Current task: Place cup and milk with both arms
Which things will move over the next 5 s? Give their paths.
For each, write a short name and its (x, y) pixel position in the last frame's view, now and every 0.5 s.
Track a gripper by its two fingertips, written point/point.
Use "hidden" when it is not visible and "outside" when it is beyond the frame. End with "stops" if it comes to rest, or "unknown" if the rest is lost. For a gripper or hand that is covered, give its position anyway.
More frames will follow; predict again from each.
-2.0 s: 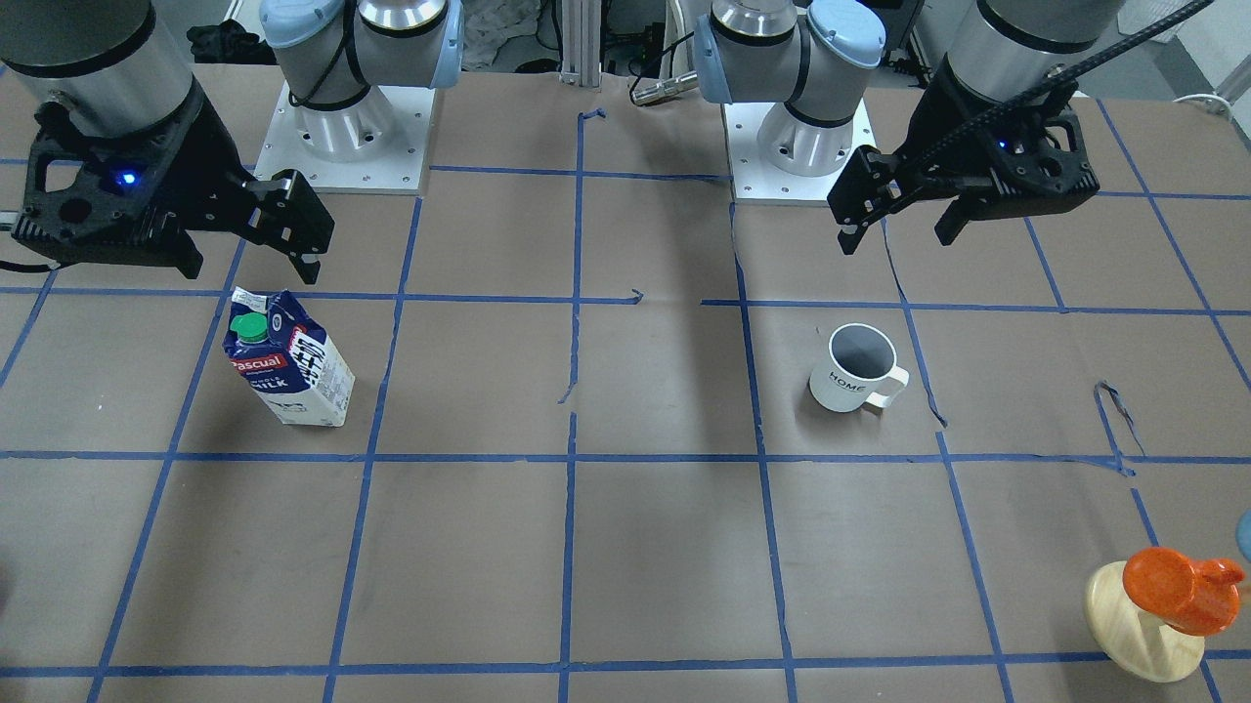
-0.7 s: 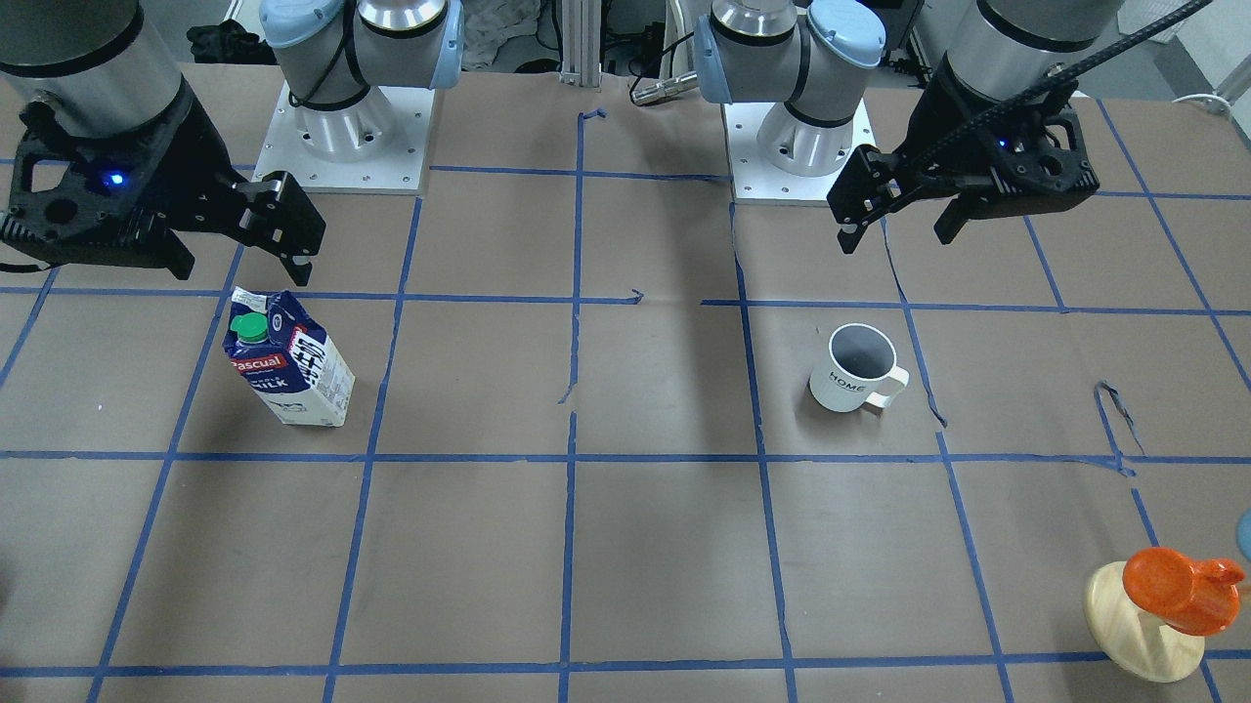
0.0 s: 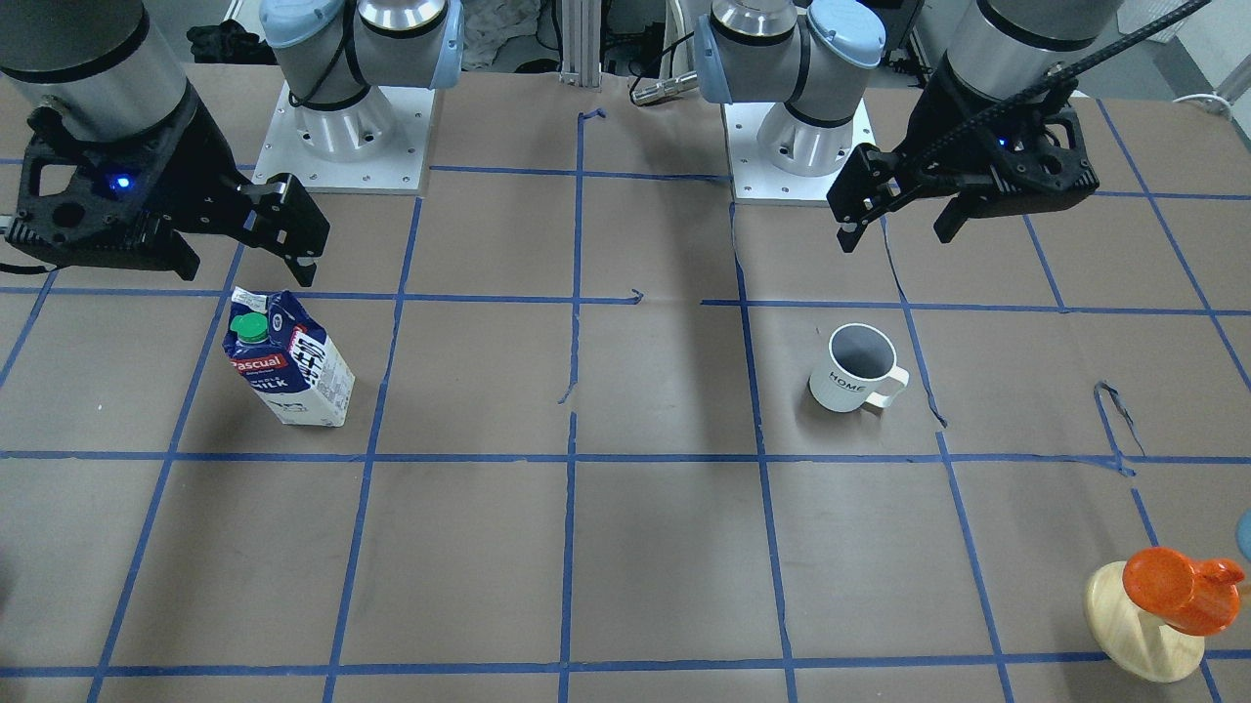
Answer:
white mug: (856, 369) (856, 369) (856, 369) (856, 369) (856, 369) (855, 370) (853, 371) (859, 378) (845, 389) (747, 385) (677, 376)
robot's left gripper: (935, 237)/(847, 246) (936, 237)/(848, 245) (951, 246)/(868, 260) (965, 300)/(901, 325) (924, 323)/(868, 349) (909, 327)/(855, 354) (894, 338)/(854, 358) (894, 359)/(892, 360) (869, 368)/(868, 369) (749, 356)/(746, 357) (685, 350)/(683, 351)
robot's right gripper: (306, 277)/(199, 271) (300, 277)/(192, 270) (297, 273)/(189, 266) (292, 268)/(182, 261) (279, 262)/(167, 252) (282, 276)/(173, 264) (291, 296)/(184, 287) (296, 300)/(189, 295) (294, 302)/(186, 297) (291, 313)/(189, 310) (292, 339)/(202, 340)

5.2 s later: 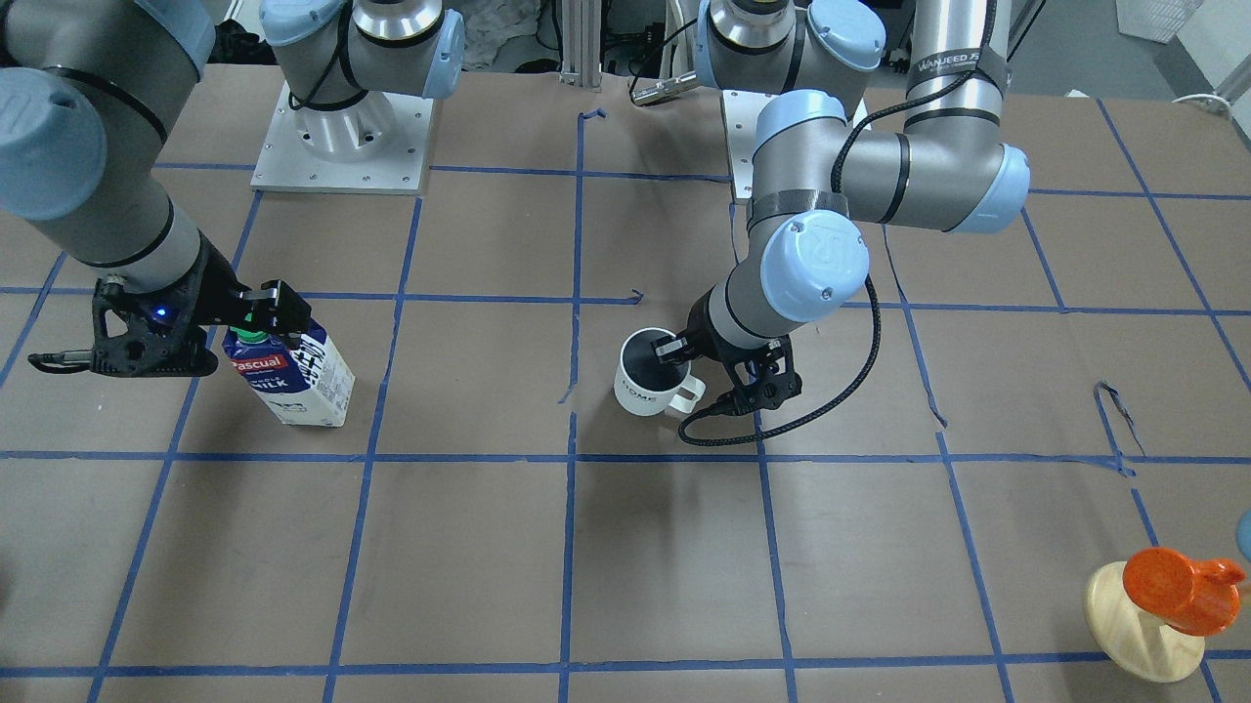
blue and white milk carton: (289, 361) (289, 361) (296, 369) (306, 382) (397, 371) (498, 357) (512, 354) (526, 352) (538, 350) stops
robot's left gripper: (684, 353)/(679, 355) (724, 356)/(674, 373) (868, 355)/(787, 379) (917, 329)/(837, 357) (936, 310)/(847, 319) (949, 294)/(861, 301) (939, 281)/(852, 287) (924, 273)/(839, 282) (920, 266)/(835, 275) (918, 259)/(833, 267) (916, 257)/(831, 266)
robot's right gripper: (294, 341)/(207, 342) (290, 339)/(216, 339) (282, 340)/(239, 341) (297, 349)/(264, 350) (433, 333)/(401, 331) (536, 317)/(508, 313) (557, 321)/(523, 318) (558, 323)/(489, 323) (458, 277)/(360, 278) (360, 217)/(255, 215) (358, 213)/(255, 210)

